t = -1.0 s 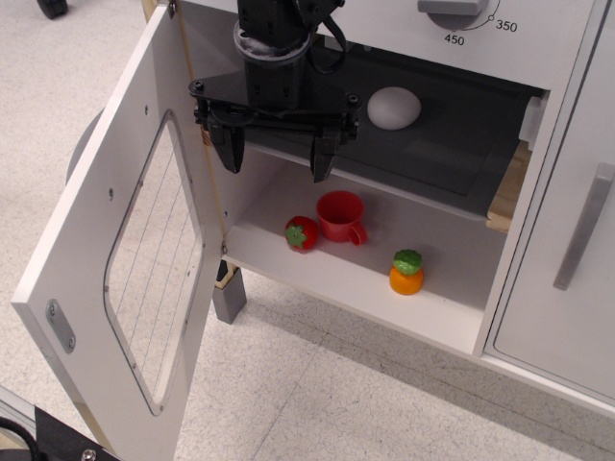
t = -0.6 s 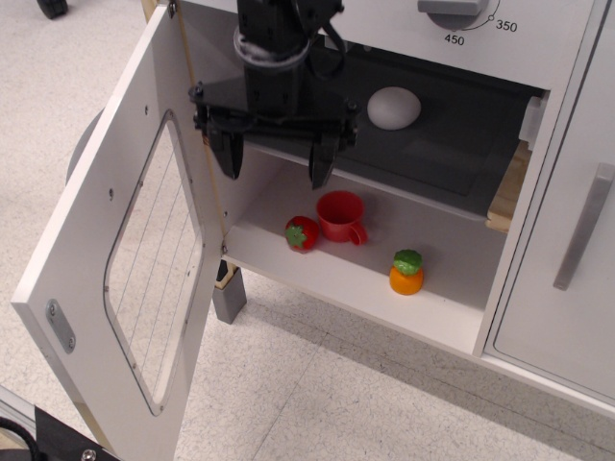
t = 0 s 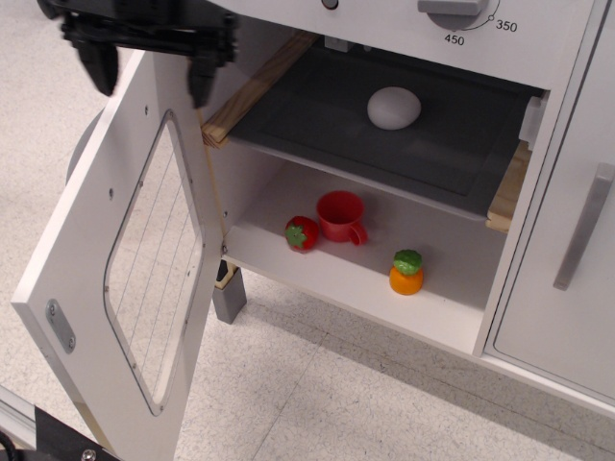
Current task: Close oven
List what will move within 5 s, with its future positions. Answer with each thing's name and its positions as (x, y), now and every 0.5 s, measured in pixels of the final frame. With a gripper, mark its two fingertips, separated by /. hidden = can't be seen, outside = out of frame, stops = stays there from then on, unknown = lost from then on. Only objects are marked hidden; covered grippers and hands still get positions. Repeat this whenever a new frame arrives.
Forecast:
white oven door with window: (139, 255) (139, 255) (147, 256) (221, 250) (283, 228) (306, 210) (306, 210) (306, 210) (307, 209) (329, 188) (345, 170)
black robot gripper: (107, 94)/(200, 106) (60, 109)/(149, 122) (92, 147)/(186, 144) (186, 166)/(272, 149) (278, 157)/(350, 128) (326, 166)/(405, 138) (263, 149)/(366, 127) (245, 250)/(330, 258) (299, 287)/(378, 299) (367, 248)/(446, 255) (392, 208)/(468, 206)

